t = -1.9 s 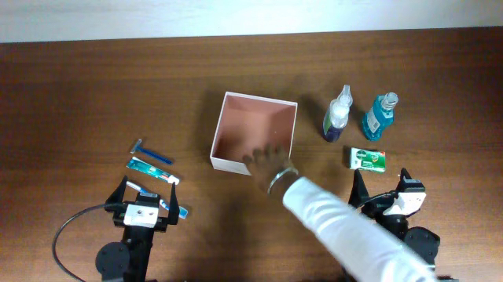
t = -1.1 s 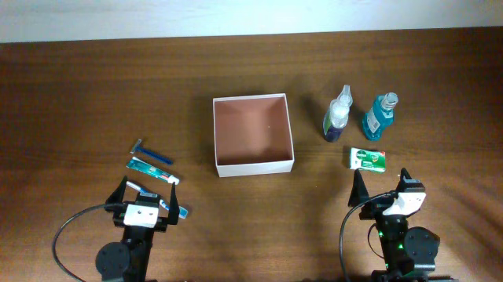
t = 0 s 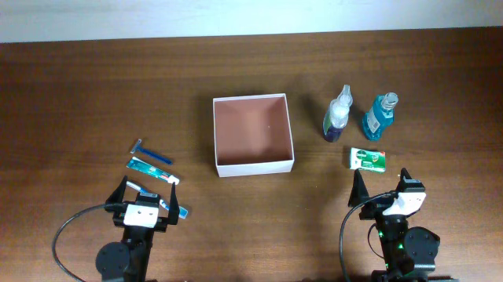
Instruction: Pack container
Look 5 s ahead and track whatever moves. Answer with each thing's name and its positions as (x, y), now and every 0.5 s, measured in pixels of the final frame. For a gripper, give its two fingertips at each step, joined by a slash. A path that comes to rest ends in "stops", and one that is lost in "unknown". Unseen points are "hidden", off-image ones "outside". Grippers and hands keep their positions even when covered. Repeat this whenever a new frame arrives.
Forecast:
robot's right gripper: (358, 171)/(398, 171) (358, 171)/(398, 171) (358, 171)/(398, 171) (358, 171)/(398, 171) (358, 171)/(398, 171) (362, 170)/(403, 170) (373, 143)/(418, 146) (350, 108)/(389, 108) (324, 89)/(360, 85) (332, 95)/(355, 95) (338, 98)/(350, 99)

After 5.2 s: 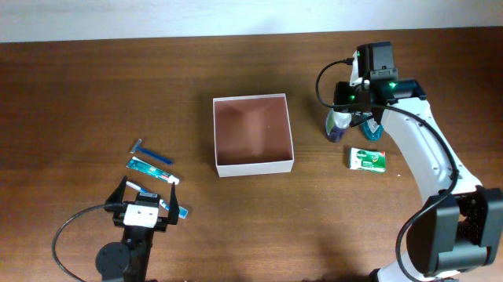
white box with pink interior: (253, 135) (253, 135) (253, 135) (253, 135) (253, 135) (253, 135) (253, 135) (252, 134) (249, 132) (243, 128) (242, 128)
clear pump bottle with dark blue liquid: (340, 116) (343, 114) (337, 106) (308, 92) (276, 98) (247, 113) (235, 110) (225, 110) (223, 110) stops
robot's right gripper: (339, 99)/(348, 99) (342, 96)/(345, 96) (340, 77)/(344, 77) (294, 67)/(298, 66) (265, 67)/(269, 67) (247, 76)/(251, 76) (230, 75)/(234, 75) (220, 80)/(223, 79) (220, 82)/(225, 81) (215, 80)/(226, 79) (207, 79)/(231, 75)

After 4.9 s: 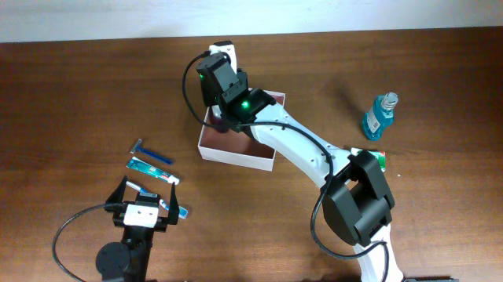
teal mouthwash bottle: (379, 117) (379, 117) (379, 117) (379, 117) (379, 117) (379, 117) (380, 117) (379, 114) (376, 106) (327, 90) (279, 88)
robot's right gripper: (209, 78)/(229, 75) (209, 87)/(237, 81) (296, 71)/(335, 72) (382, 72)/(421, 80) (379, 90)/(413, 91) (369, 103)/(395, 102) (372, 109)/(387, 109) (374, 110)/(386, 110) (371, 98)/(383, 97) (320, 75)/(332, 73) (269, 70)/(282, 69)

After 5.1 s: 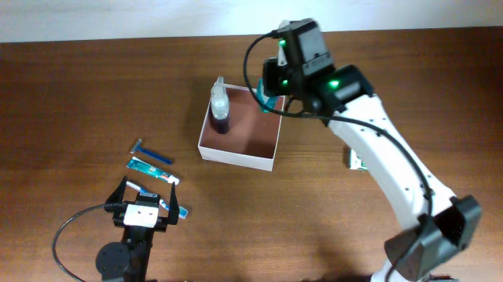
teal mouthwash bottle: (270, 89) (253, 98) (246, 101) (244, 107) stops
robot's right gripper: (263, 73)/(276, 72) (248, 84)/(260, 84) (243, 88)/(255, 89) (238, 87)/(255, 88) (236, 85)/(259, 85) (260, 94)/(288, 93) (256, 127)/(281, 126) (263, 141)/(287, 140) (267, 147)/(292, 146) (282, 146)/(307, 145) (285, 141)/(310, 140)

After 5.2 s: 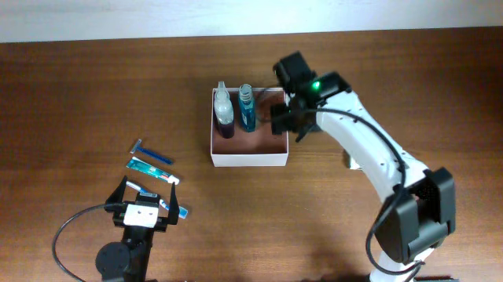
green and white soap pack: (367, 160) (367, 160) (367, 160) (367, 160) (364, 158) (362, 153) (351, 129) (310, 100) (276, 110) (270, 117) (270, 117)
robot's right gripper: (277, 123)/(304, 121) (350, 104)/(380, 117) (366, 142)/(384, 164) (360, 147)/(373, 170) (360, 149)/(372, 169) (359, 146)/(370, 155) (349, 121)/(362, 127) (293, 96)/(306, 95) (269, 98)/(282, 96) (272, 105)/(286, 104) (346, 103)/(384, 111)

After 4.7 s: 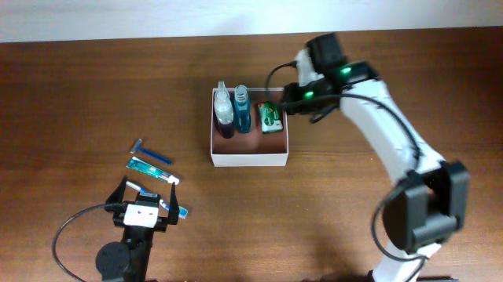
robot's left gripper: (128, 177)/(172, 183) (128, 177)/(172, 183) (128, 177)/(172, 183) (132, 175)/(175, 181) (153, 173)/(193, 189) (150, 176)/(190, 189) (126, 167)/(168, 167) (169, 175)/(199, 176) (143, 205)/(166, 184) (152, 209)/(170, 188) (155, 224)/(174, 203)
robot's right gripper: (286, 105)/(305, 104) (377, 112)/(415, 125) (402, 120)/(441, 137) stops

